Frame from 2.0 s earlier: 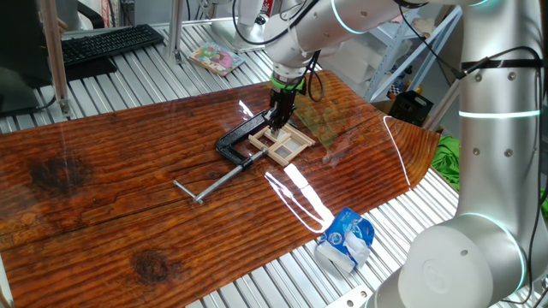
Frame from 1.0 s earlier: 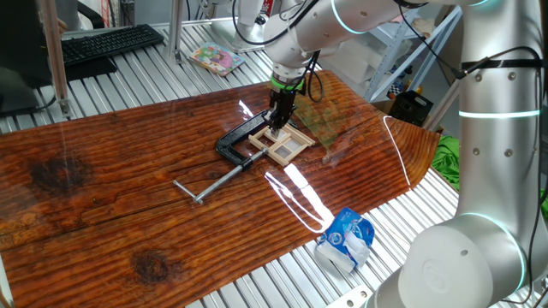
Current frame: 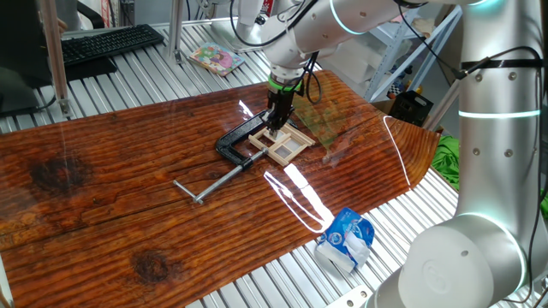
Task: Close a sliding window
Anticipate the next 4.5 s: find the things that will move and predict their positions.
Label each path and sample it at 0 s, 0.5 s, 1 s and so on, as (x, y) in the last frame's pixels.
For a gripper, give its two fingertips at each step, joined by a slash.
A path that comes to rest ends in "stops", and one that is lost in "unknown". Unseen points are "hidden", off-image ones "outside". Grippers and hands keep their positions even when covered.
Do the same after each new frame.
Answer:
gripper: (272, 137)/(272, 137) (271, 138)/(271, 138) (269, 140)/(269, 140) (267, 142)/(267, 142) (266, 143)/(266, 143) (265, 145)/(265, 145) (264, 145)/(264, 145) (266, 139)/(266, 139) (271, 130)/(271, 130) (275, 122)/(275, 122)

